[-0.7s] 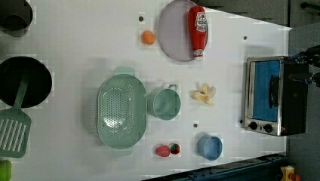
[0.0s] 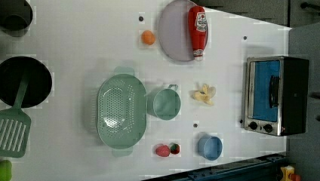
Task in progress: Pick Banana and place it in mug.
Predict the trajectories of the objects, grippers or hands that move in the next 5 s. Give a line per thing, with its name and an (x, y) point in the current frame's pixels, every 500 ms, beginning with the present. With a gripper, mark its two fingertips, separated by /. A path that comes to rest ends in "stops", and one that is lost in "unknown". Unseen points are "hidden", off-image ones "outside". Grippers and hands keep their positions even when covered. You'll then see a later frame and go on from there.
peeled yellow toy banana: (204, 95) (204, 95) (204, 95) (204, 95) (211, 98) (235, 99) (259, 101) (260, 104) (202, 112) (173, 110) (167, 111)
black two-finger gripper: (309, 95)/(316, 118) (253, 95)/(263, 113) (209, 94)/(221, 109) (202, 92)/(213, 105) (208, 95)/(217, 105) (232, 96)/(242, 106) (257, 98)/(267, 107) (259, 101)/(269, 110) (202, 108)/(211, 118) (175, 106)/(183, 115) (169, 105)/(177, 119)

